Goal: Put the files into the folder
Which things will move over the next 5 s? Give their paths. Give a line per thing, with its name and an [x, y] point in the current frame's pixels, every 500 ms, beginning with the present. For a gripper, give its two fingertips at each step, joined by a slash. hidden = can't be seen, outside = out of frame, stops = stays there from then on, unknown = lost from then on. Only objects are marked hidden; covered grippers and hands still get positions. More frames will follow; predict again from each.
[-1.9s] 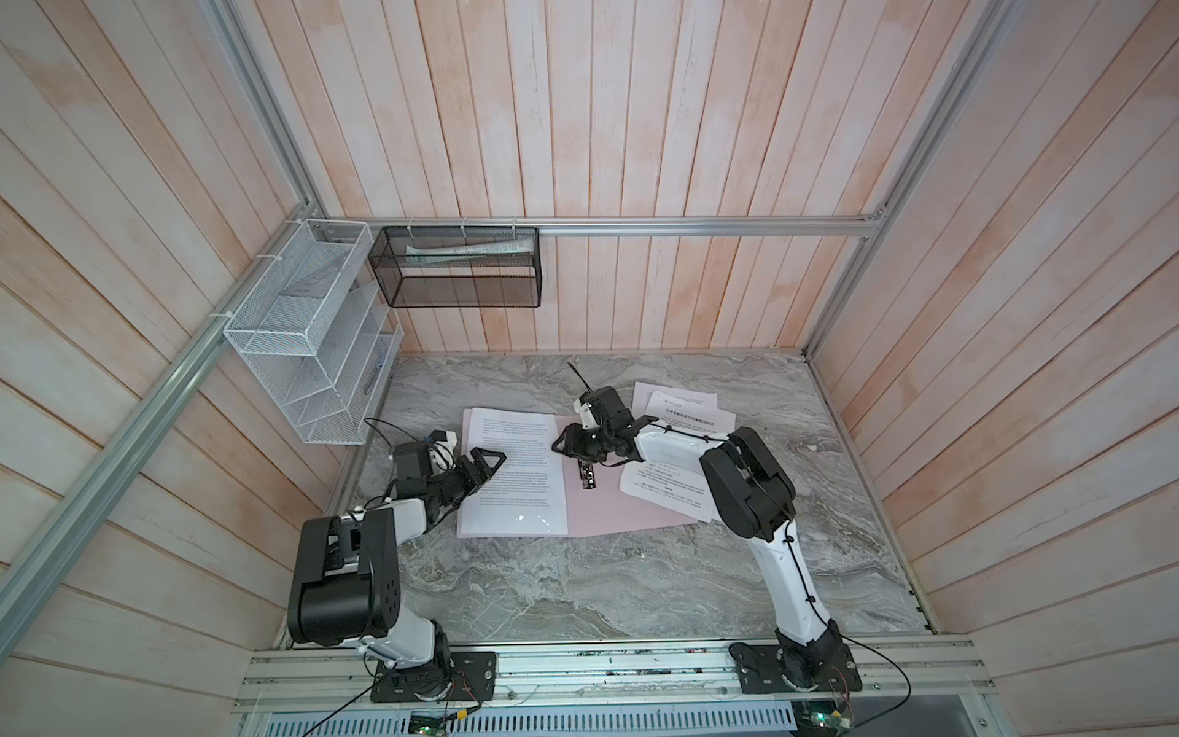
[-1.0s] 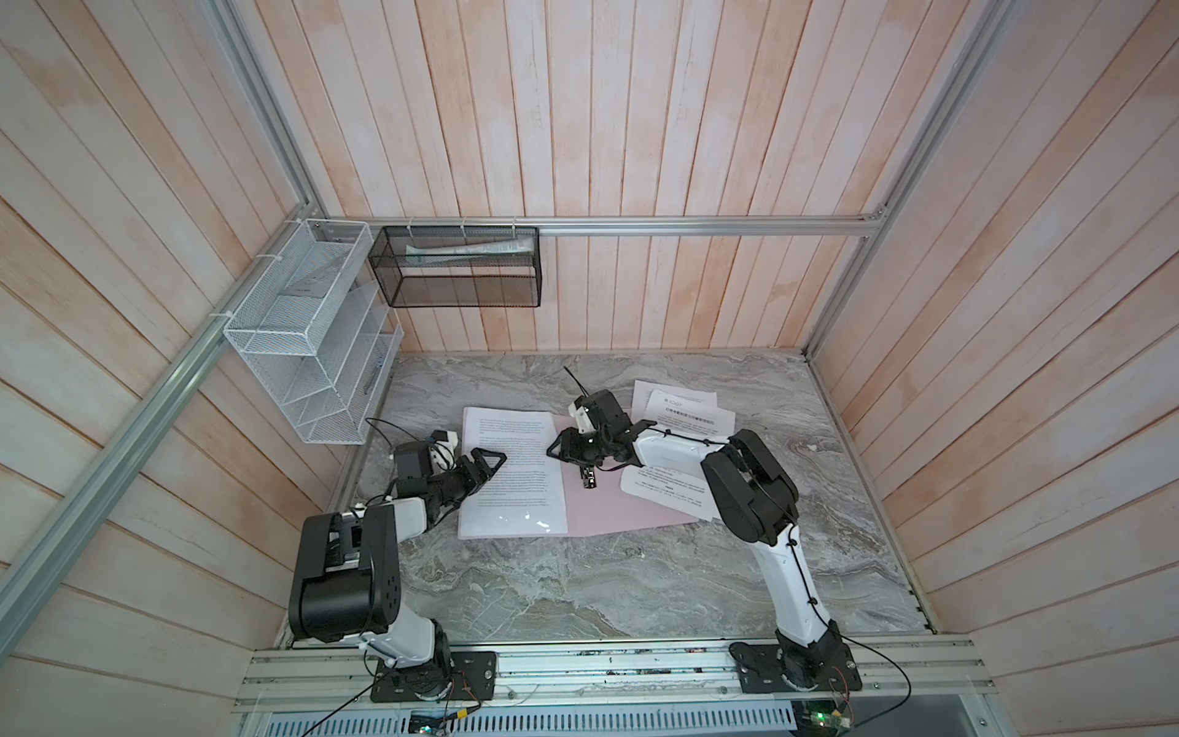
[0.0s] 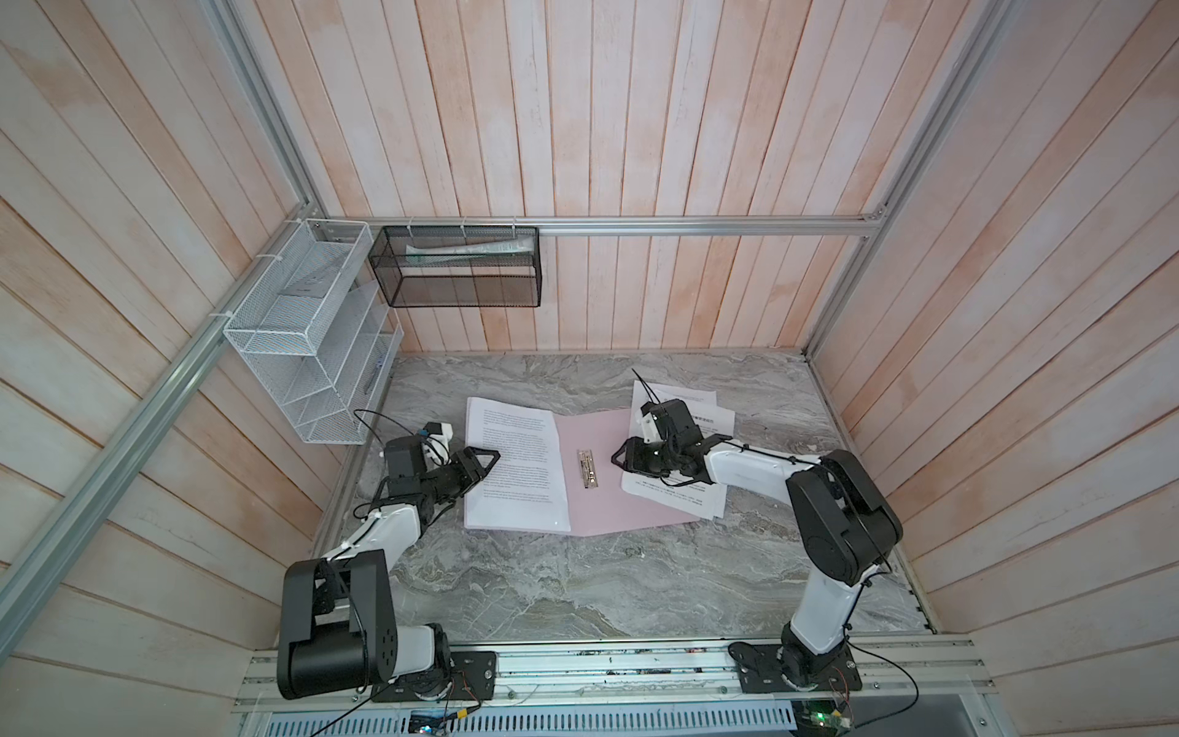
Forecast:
robot's right gripper: [613, 459]/[626, 462] [611, 458]/[623, 461] [606, 459]/[617, 462] [609, 478]/[614, 479] [603, 484]/[607, 485] [603, 488]/[606, 489] [602, 488]/[603, 489] [603, 489]/[603, 489] [604, 488]/[604, 488] [604, 485]/[605, 485] [620, 484]/[620, 484]

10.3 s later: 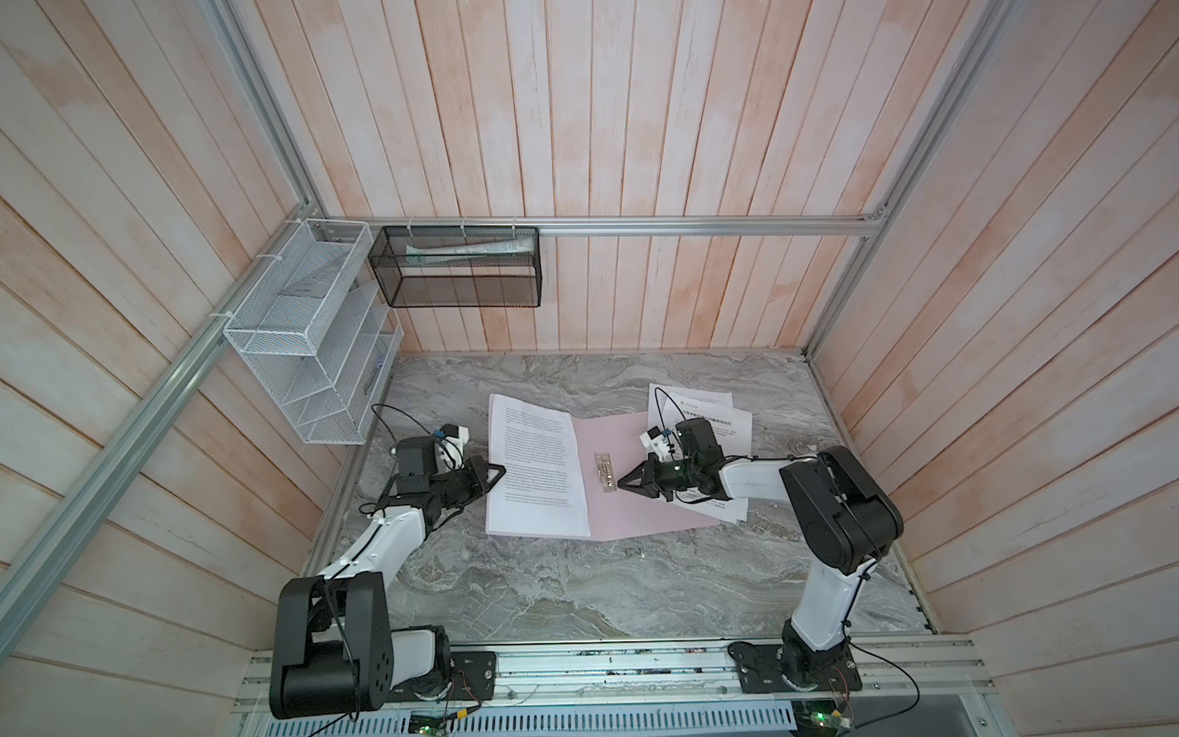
robot's left gripper: [504, 470]/[504, 470] [504, 471]/[504, 470] [504, 470]/[504, 470] [504, 470]/[504, 470] [504, 470]/[504, 469] [504, 470]/[504, 470] [504, 470]/[504, 470] [504, 470]/[504, 470] [504, 470]/[504, 470] [503, 472]/[503, 472] [460, 456]/[495, 437]
robot's right gripper: [618, 484]/[619, 484] [605, 475]/[605, 475] [598, 459]/[598, 459] [593, 445]/[593, 445] [592, 425]/[592, 425] [618, 463]/[621, 467] [607, 475]/[608, 476] [595, 466]/[596, 467] [587, 442]/[587, 443] [586, 437]/[587, 438] [622, 425]/[629, 430]

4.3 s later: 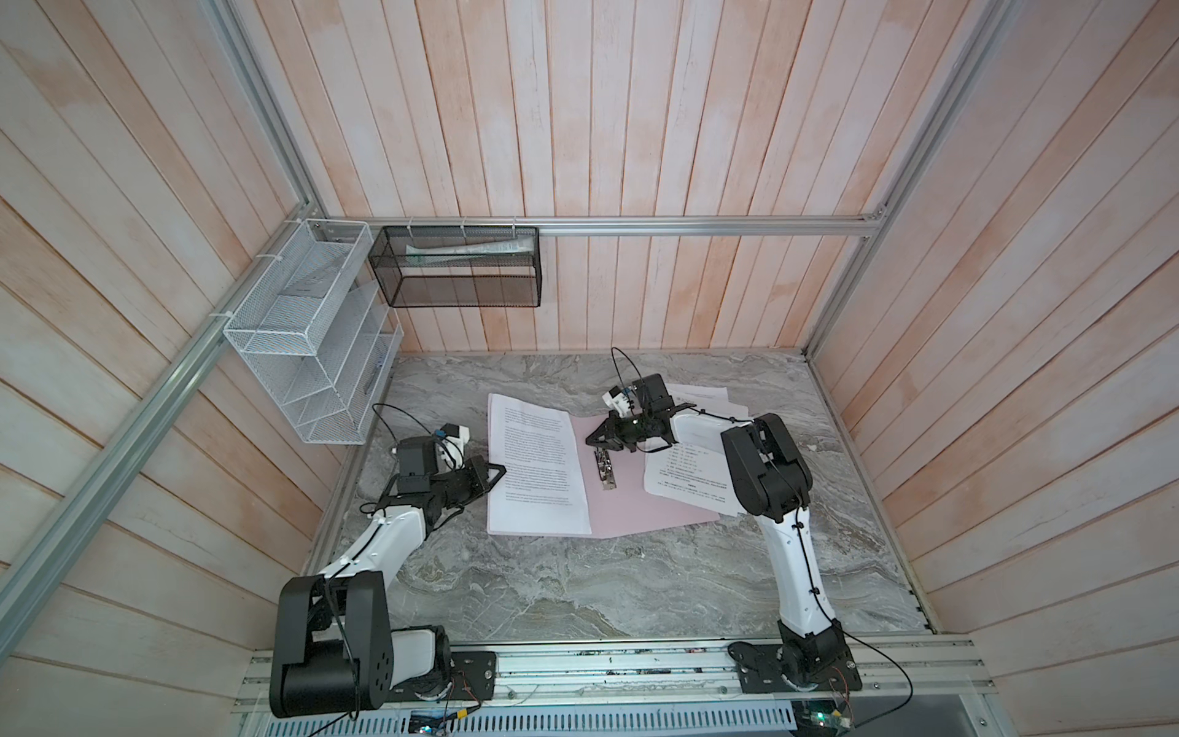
robot's left gripper: [504, 471]/[505, 471] [479, 471]/[506, 455] [496, 418]/[537, 408] [615, 425]/[651, 425] [643, 418]/[675, 416] [642, 417]/[675, 416] [632, 416]/[665, 414] [643, 433]/[674, 430] [662, 453]/[692, 452] [656, 453]/[683, 452] [653, 451]/[679, 449]
robot's right gripper: [585, 441]/[586, 441] [598, 430]/[601, 432] [669, 422]/[684, 429] [746, 424]/[762, 438] [760, 434]/[775, 451] [758, 447]/[774, 467] [755, 444]/[767, 463] [751, 439]/[762, 459] [754, 438]/[764, 456] [747, 443]/[751, 455] [737, 448]/[740, 455]

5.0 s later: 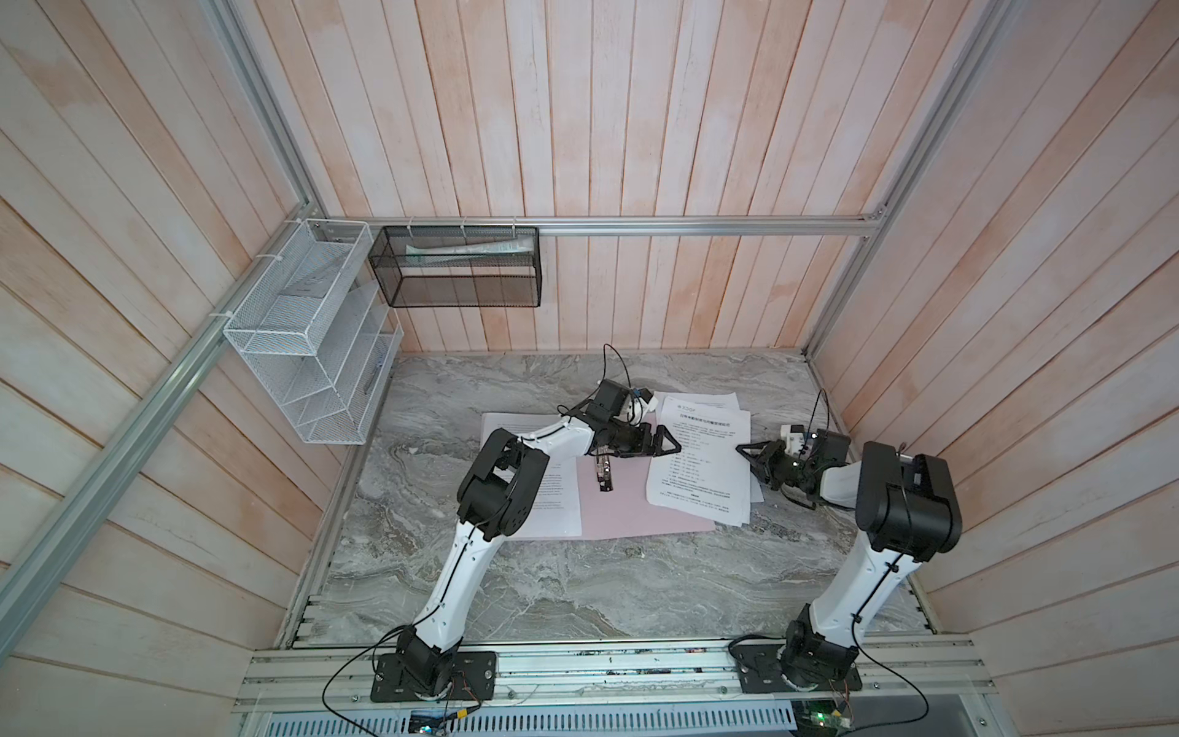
white sheet with bold title: [700, 461] [693, 449] [686, 437] [676, 432] [654, 453] [652, 460] [656, 471] [661, 483] [657, 475] [653, 468] [648, 470]
robot's left gripper: [653, 451]/[679, 449] [652, 452]/[678, 450] [629, 427]/[658, 424] [592, 433]/[624, 431] [567, 448]/[599, 443] [562, 452]/[595, 446] stops
robot's right gripper: [737, 448]/[740, 455] [726, 455]/[726, 455] [726, 426]/[726, 426] [696, 409]/[696, 409] [678, 436]/[678, 436] [678, 446]/[678, 446] [684, 465]/[684, 465] [690, 471]/[690, 471] [685, 466]/[685, 466] [675, 450]/[675, 450] [665, 454]/[665, 454]

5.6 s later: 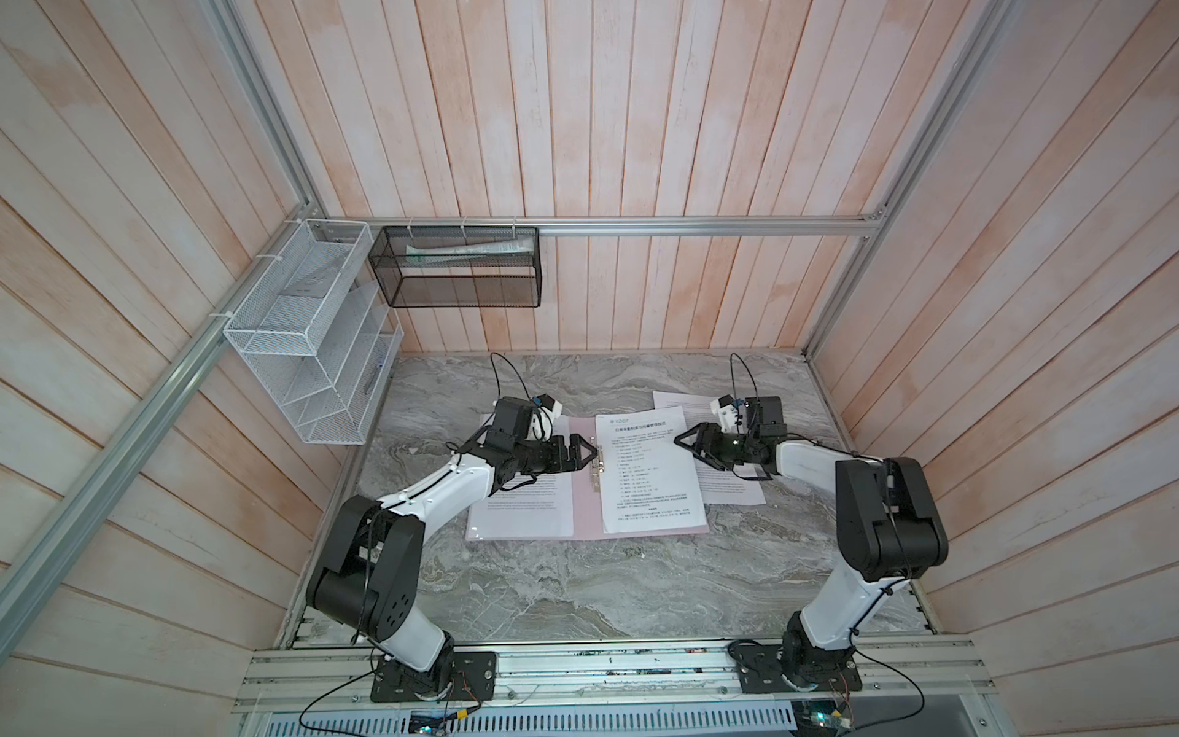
white sheet with faint paragraphs: [707, 450] [707, 450] [707, 450] [707, 450] [707, 450] [707, 449] [706, 448] [712, 439] [720, 429] [728, 418] [743, 391]
robot's left gripper: [564, 458]/[596, 453] [597, 445]/[629, 443] [644, 439]/[674, 436] [647, 448]/[675, 444] [645, 452]/[671, 448] [641, 453]/[667, 449] [641, 453]/[666, 449] [637, 451]/[662, 447] [629, 454]/[656, 450] [630, 440]/[658, 438] [611, 416]/[640, 414]
robot's right gripper: [677, 440]/[690, 451] [737, 435]/[750, 447] [751, 414]/[766, 427] [746, 403]/[758, 413] [736, 392]/[747, 400] [716, 402]/[724, 408] [714, 424]/[719, 429] [716, 439]/[716, 439] [734, 418]/[734, 418] [757, 400]/[757, 400] [770, 367]/[770, 367]

